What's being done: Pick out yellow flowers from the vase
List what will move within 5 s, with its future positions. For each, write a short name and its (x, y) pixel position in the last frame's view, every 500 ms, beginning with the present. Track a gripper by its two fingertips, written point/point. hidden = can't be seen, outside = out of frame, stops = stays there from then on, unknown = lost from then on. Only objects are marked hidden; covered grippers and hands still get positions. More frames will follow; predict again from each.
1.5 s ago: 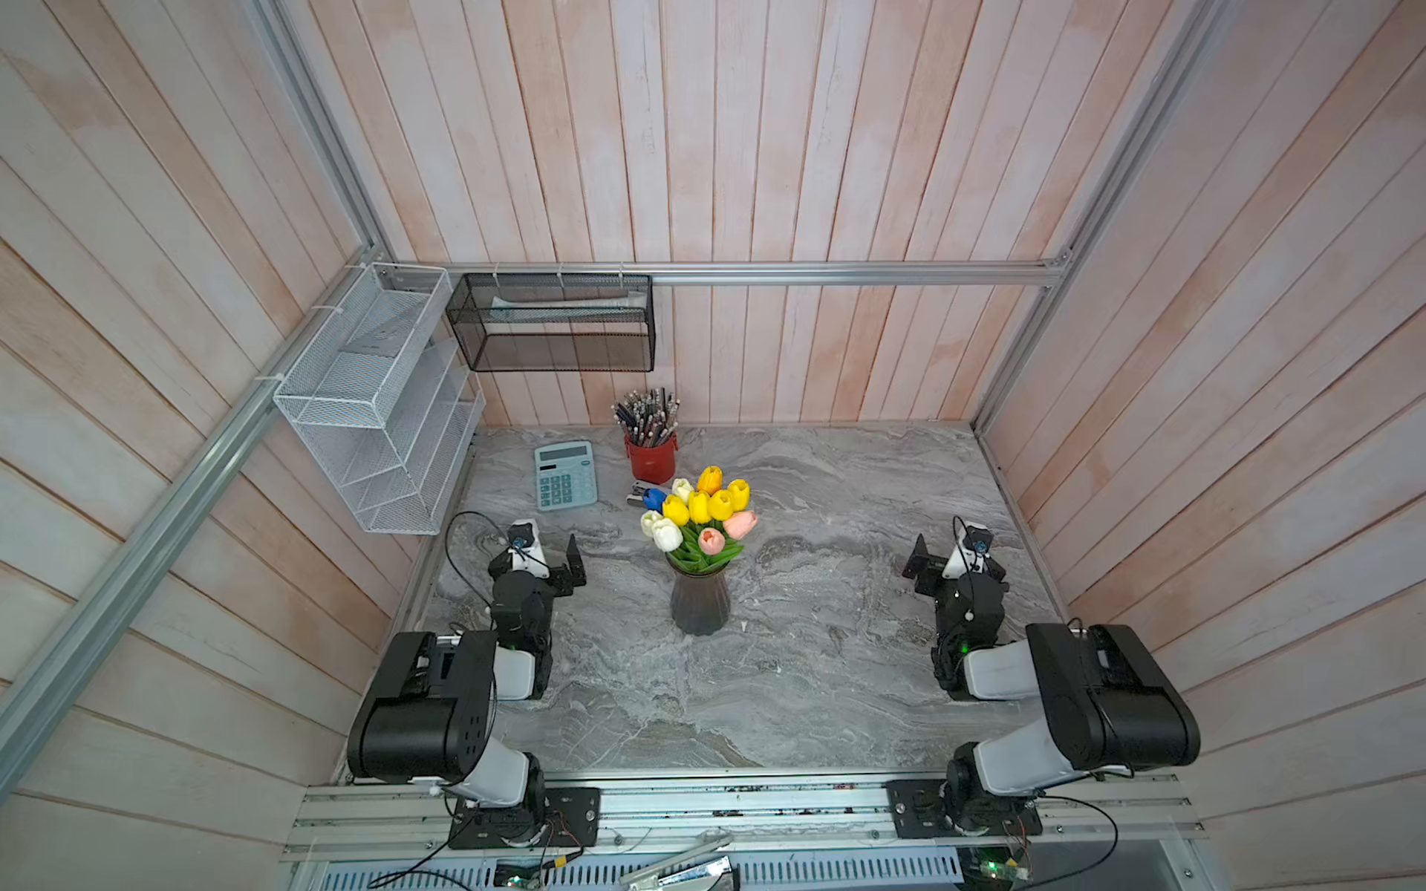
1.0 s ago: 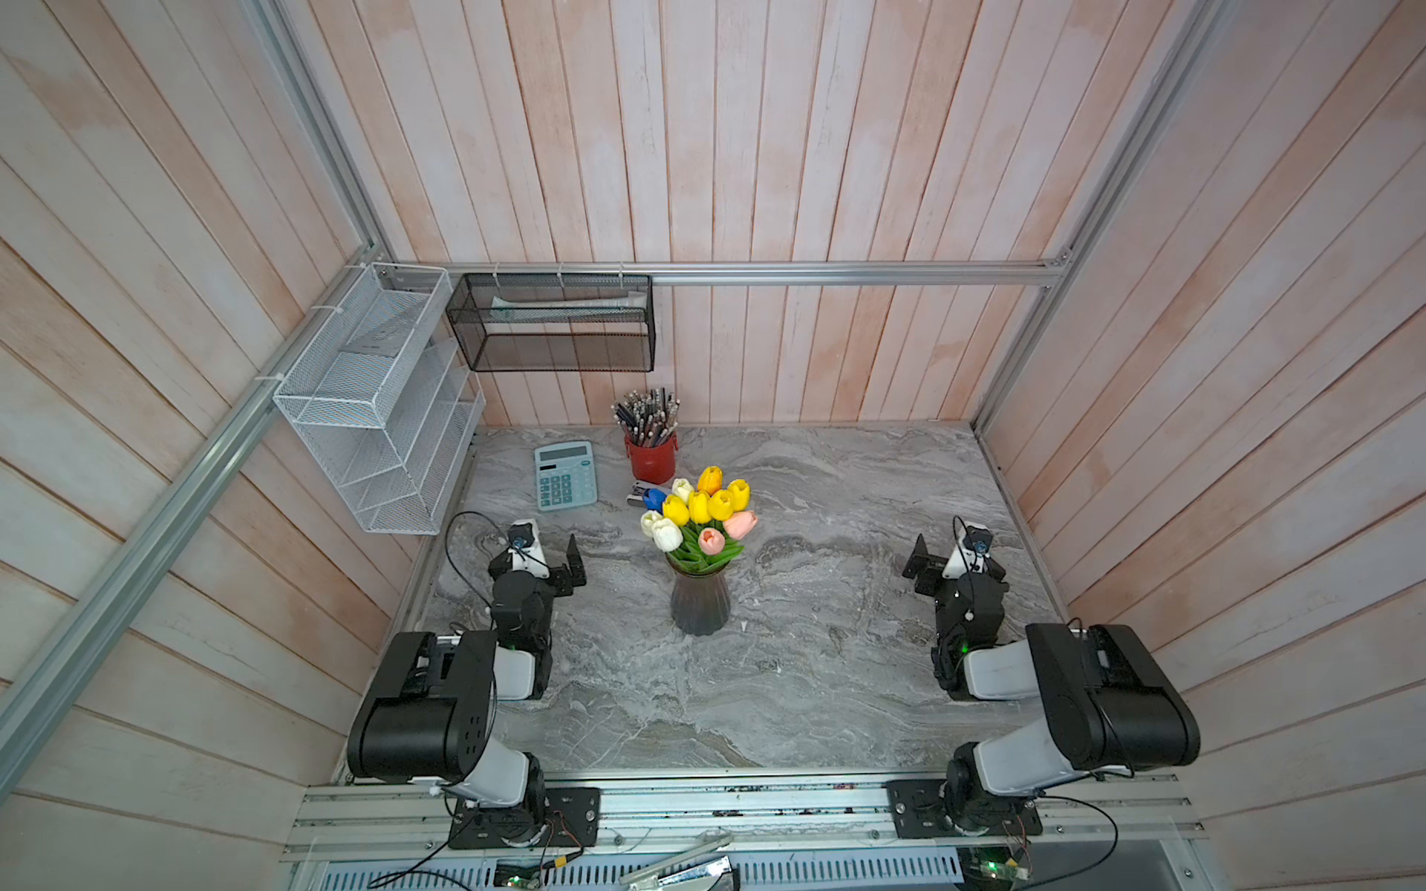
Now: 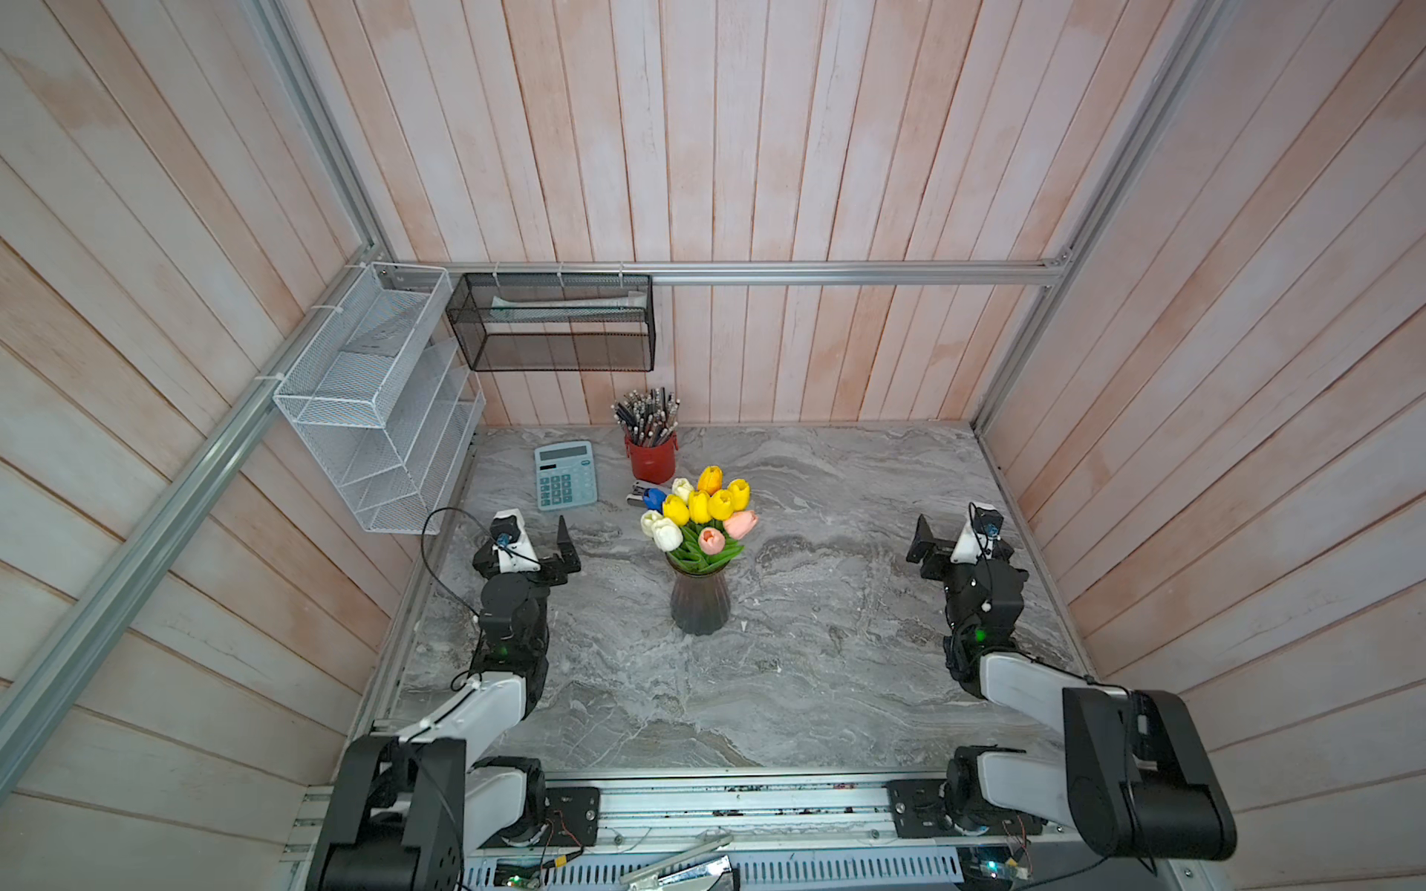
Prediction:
robot's left gripper: (502, 529)/(561, 519) (545, 530)/(598, 526) (603, 542)/(640, 546) (638, 561)/(660, 566) (652, 552)/(667, 555) (658, 555)/(667, 557) (665, 553)/(669, 553) (665, 538)/(666, 539) (665, 522)/(667, 522) (666, 515)/(670, 515) (626, 521)/(637, 520)
robot's right gripper: (922, 519)/(979, 527) (883, 514)/(930, 506) (828, 527)/(850, 511) (782, 522)/(792, 511) (754, 526)/(761, 518) (733, 541)/(739, 534) (728, 546)/(732, 540) (726, 543)/(730, 539) (719, 564)/(722, 560) (721, 566)/(726, 560) (754, 532)/(759, 529)

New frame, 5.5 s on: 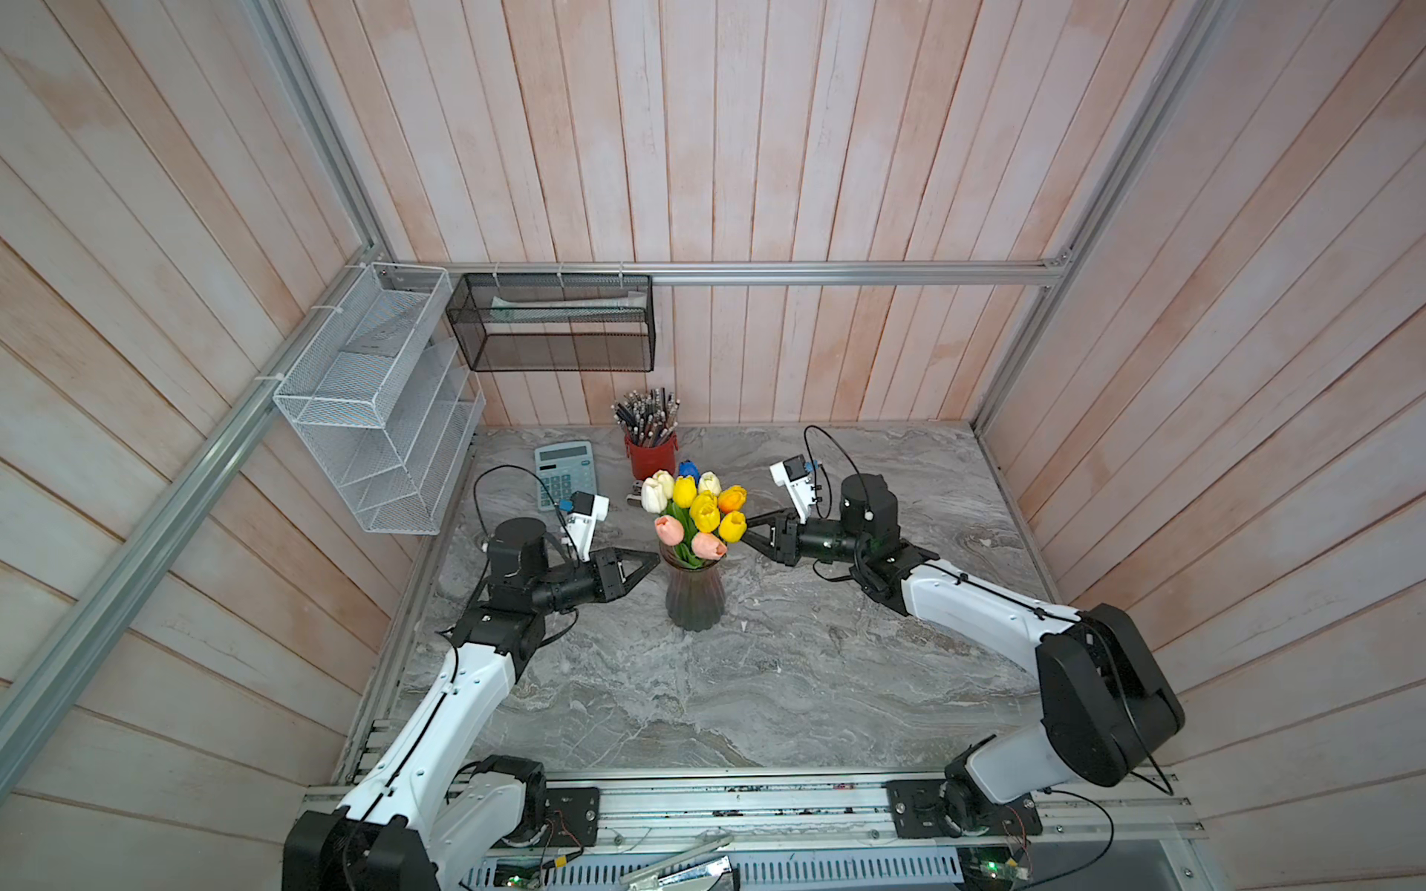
yellow tulip: (722, 544) (723, 539) (715, 540) (701, 545) (686, 550) stops
robot's left gripper: (652, 559)/(658, 559) (667, 552)/(669, 552) (662, 529)/(664, 529) (657, 515)/(660, 514) (639, 523)/(649, 521) stops
robot's right gripper: (732, 530)/(736, 528) (724, 534)/(727, 531) (723, 528)/(726, 526) (720, 548)/(724, 545) (722, 572)/(725, 568) (693, 568)/(696, 565) (683, 550)/(686, 547) (682, 543)/(685, 540) (672, 547)/(682, 538) (668, 546)/(677, 537) (679, 553)/(688, 544)

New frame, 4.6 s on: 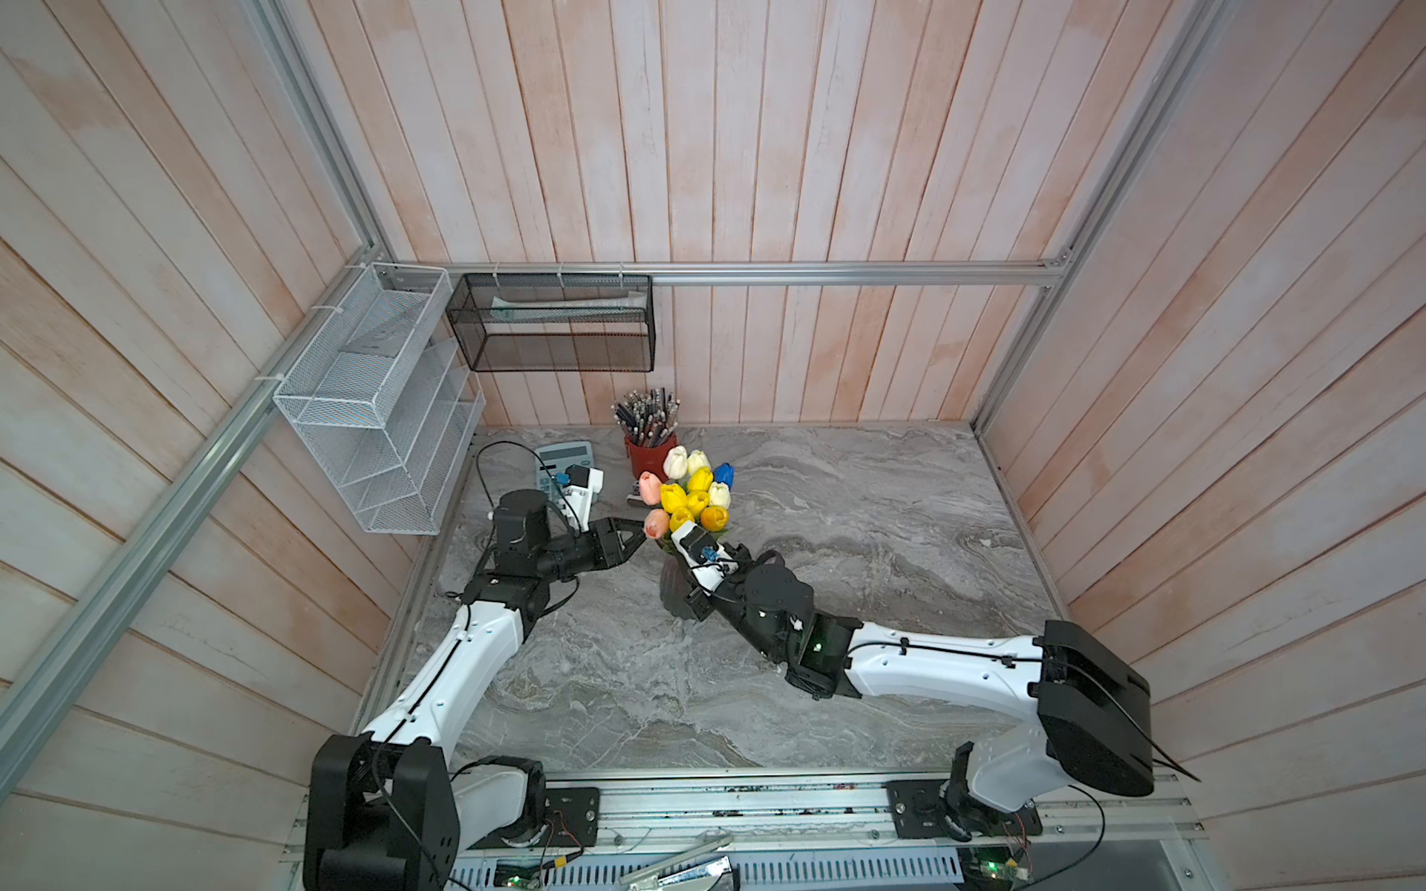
yellow tulip: (684, 544) (682, 544) (681, 545) (680, 546) (680, 545) (680, 544) (680, 544) (680, 544) (686, 532) (728, 508) (769, 483)
robot's right gripper: (670, 544)/(679, 535) (681, 554)/(690, 545) (679, 550)/(689, 542) (676, 546)/(685, 538) (674, 539)/(683, 531) (677, 535)/(681, 531) (675, 536)/(680, 532) (675, 536)/(676, 535) (682, 524)/(683, 523) (695, 509)/(696, 508) (754, 475)/(755, 474)

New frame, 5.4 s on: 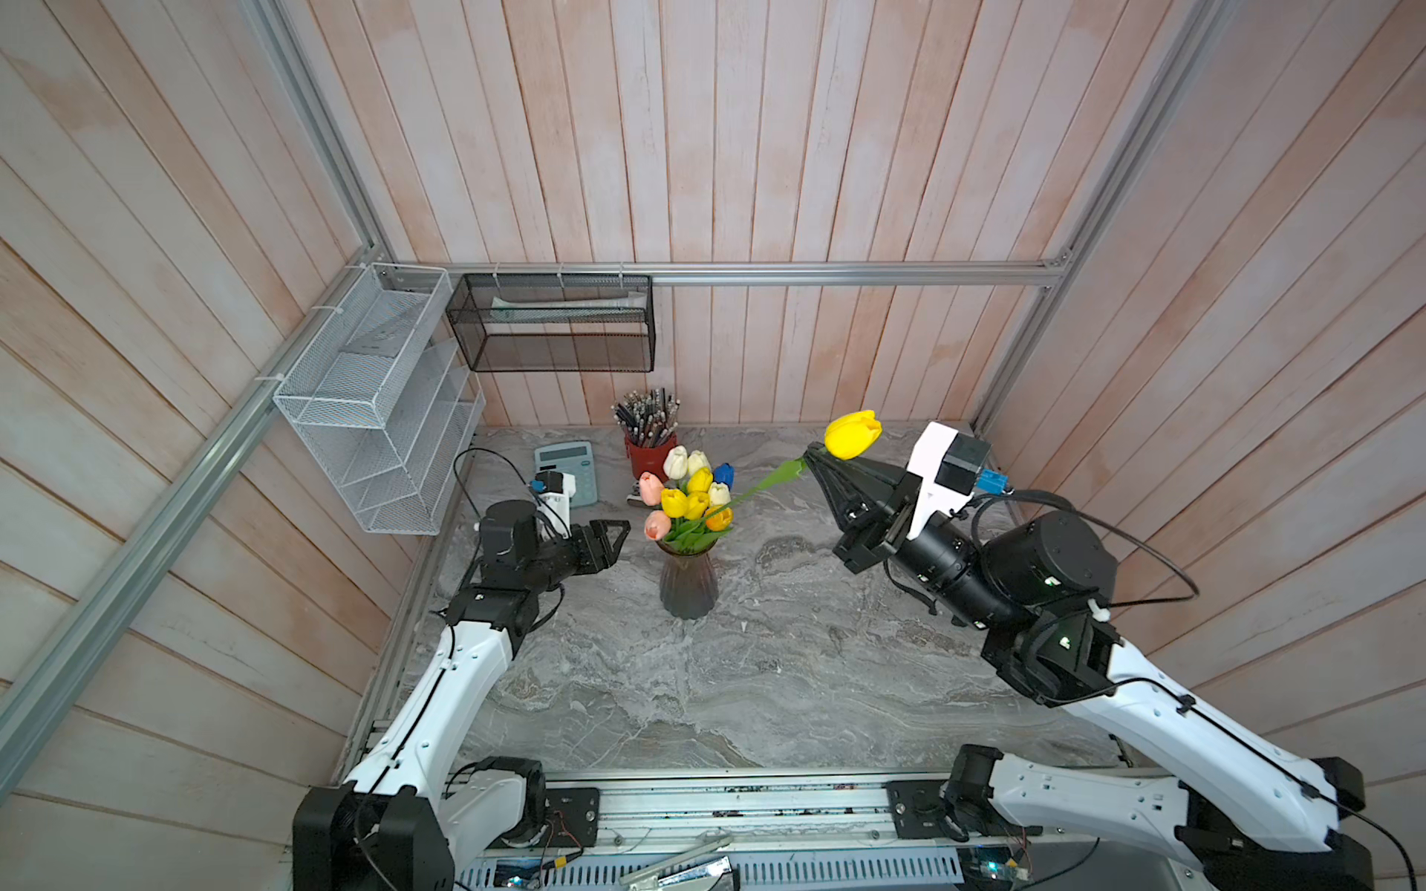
yellow tulip: (802, 463) (856, 444) (875, 462) (873, 504) (860, 544) (851, 559) (847, 564) (844, 569) stops
robot's right gripper: (808, 450)/(809, 449) (867, 414)/(869, 413) (883, 421)/(884, 421) (878, 457)/(879, 457) (856, 496)/(857, 496) (844, 512)/(845, 513) (840, 520)/(841, 520) (838, 528)/(839, 529) (829, 531)/(833, 532) (833, 522)/(844, 523) (821, 502)/(835, 499)

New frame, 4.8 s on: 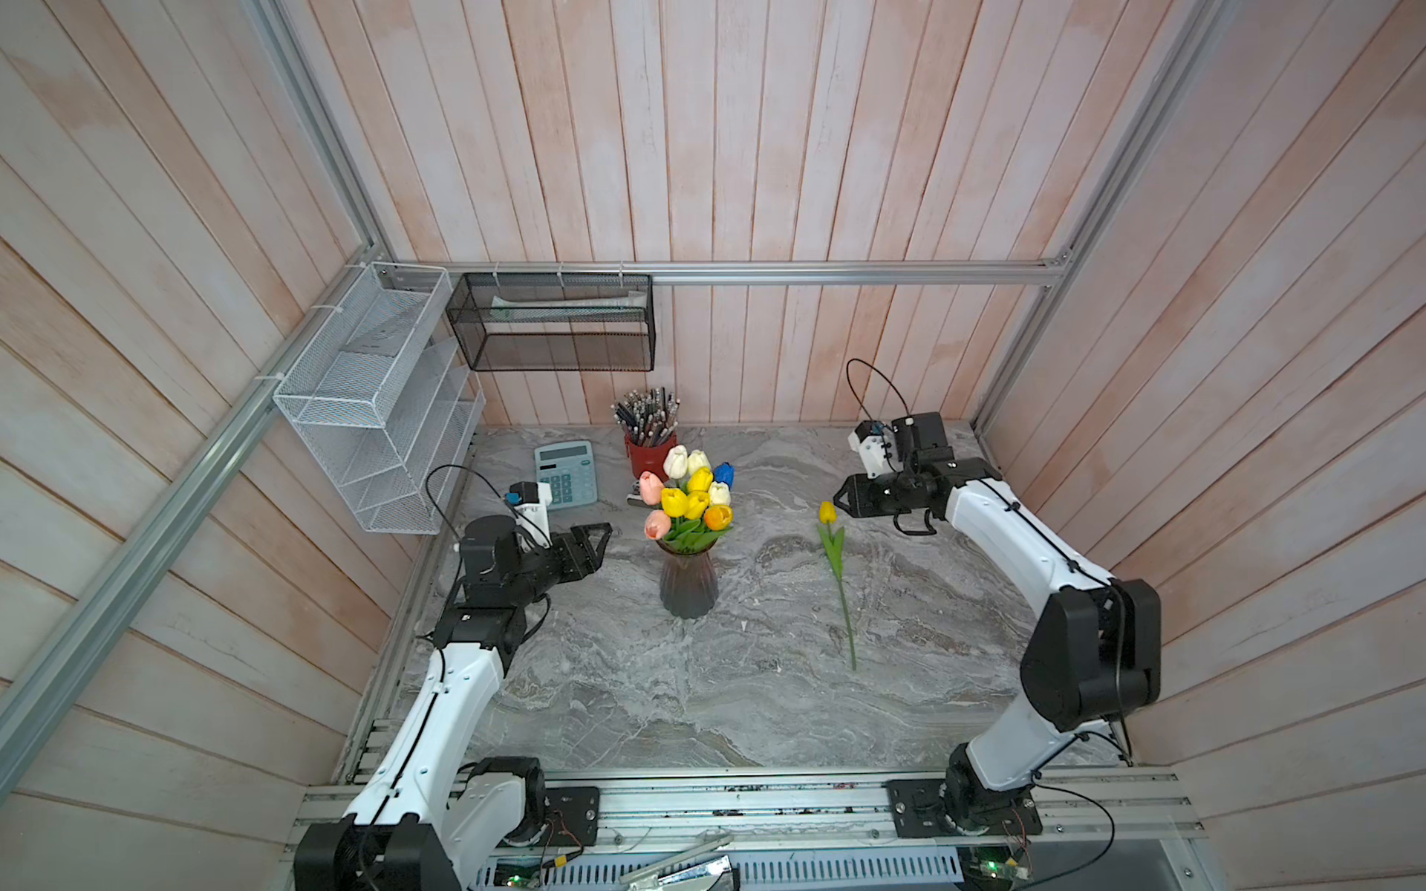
robot's left gripper: (579, 535)/(609, 528) (590, 532)/(618, 527) (603, 536)/(627, 533) (614, 535)/(633, 533) (615, 533)/(633, 530) (601, 530)/(623, 528) (599, 532)/(622, 529) (599, 531)/(622, 530) (619, 533)/(637, 534) (639, 541)/(654, 541) (644, 538)/(658, 537)
robot's right gripper: (834, 501)/(848, 500) (820, 501)/(834, 494) (770, 538)/(780, 527) (691, 559)/(697, 551) (684, 528)/(689, 523) (672, 526)/(678, 521) (671, 523)/(676, 519) (667, 510)/(672, 506) stops

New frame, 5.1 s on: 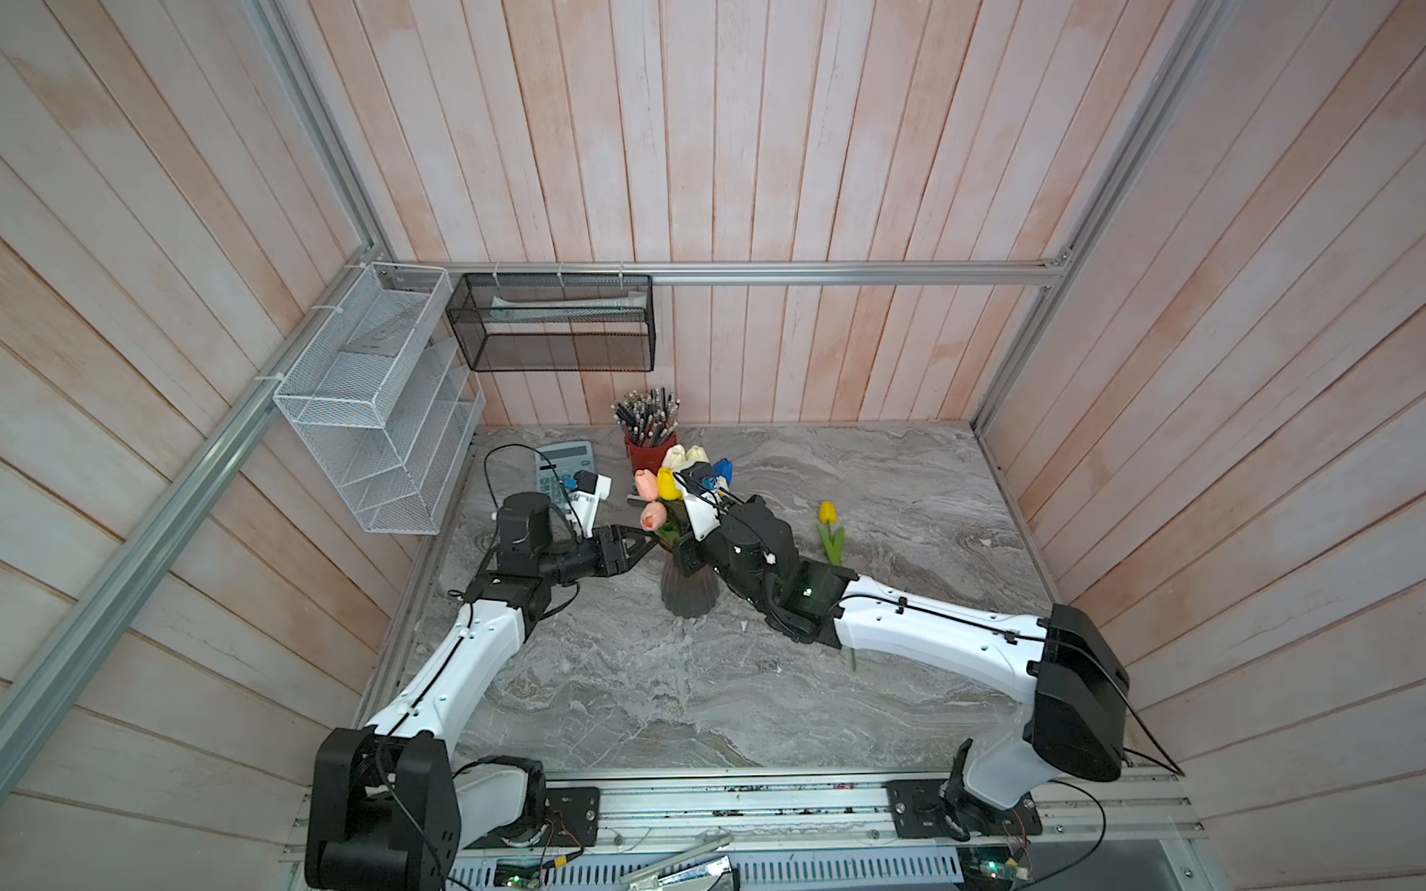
yellow tulip: (673, 512) (676, 502) (685, 500) (698, 529) stops
robot's right gripper: (667, 503)/(667, 503) (671, 494)/(671, 494) (679, 482)/(679, 482) (692, 464)/(692, 464) (739, 445)/(743, 441) (708, 563)/(712, 558) (706, 541)/(708, 539) (694, 537)/(699, 531) (691, 528)/(697, 523) (684, 527)/(689, 521) (684, 521)/(685, 520)

